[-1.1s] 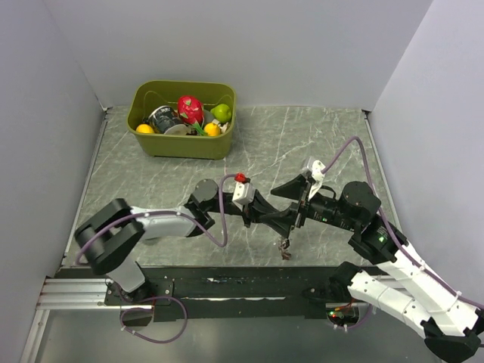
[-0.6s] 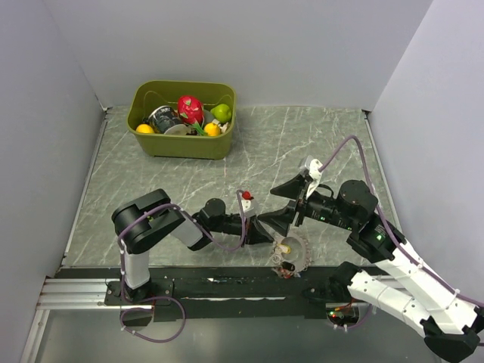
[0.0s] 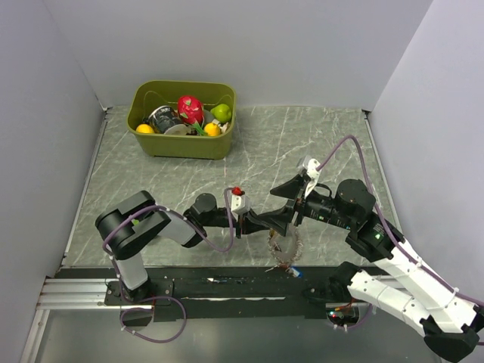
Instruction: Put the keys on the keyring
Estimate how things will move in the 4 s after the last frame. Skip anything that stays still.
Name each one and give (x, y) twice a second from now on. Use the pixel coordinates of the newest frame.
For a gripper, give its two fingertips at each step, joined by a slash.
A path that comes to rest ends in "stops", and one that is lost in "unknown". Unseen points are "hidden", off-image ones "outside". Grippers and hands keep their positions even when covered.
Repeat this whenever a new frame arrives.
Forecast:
large metal keyring with tagged keys: (285, 247) (274, 238) (264, 224) stops
robot's left gripper: (270, 227)/(270, 227) (259, 213)/(259, 214) (252, 201)/(252, 202) (246, 186)/(256, 204) (241, 182)/(252, 201) (216, 169)/(235, 185) (186, 173)/(210, 183) (167, 189)/(192, 190) (163, 190)/(189, 190)
robot's right gripper: (257, 214)/(270, 191) (255, 214)/(267, 191) (254, 214)/(267, 192) (254, 216)/(267, 193) (253, 217)/(266, 196) (253, 221)/(266, 200) (257, 219)/(272, 200) (274, 215)/(293, 202) (283, 211)/(305, 200)

